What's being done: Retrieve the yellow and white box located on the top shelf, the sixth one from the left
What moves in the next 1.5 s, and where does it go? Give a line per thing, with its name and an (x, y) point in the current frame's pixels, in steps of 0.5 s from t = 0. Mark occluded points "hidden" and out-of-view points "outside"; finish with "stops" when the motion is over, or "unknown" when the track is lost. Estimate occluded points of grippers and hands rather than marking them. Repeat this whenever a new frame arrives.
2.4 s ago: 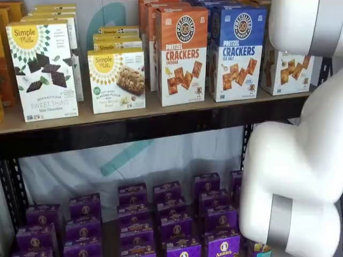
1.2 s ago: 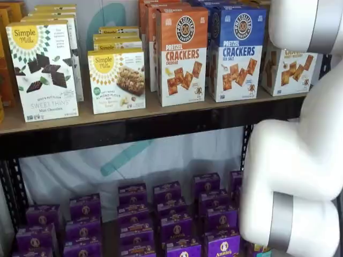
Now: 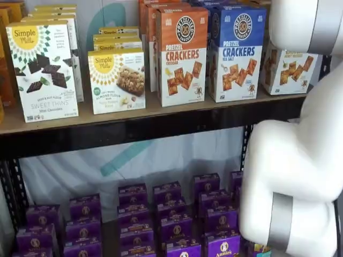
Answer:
yellow and white cracker box: (292, 49) (295, 55) (299, 61) (303, 67)

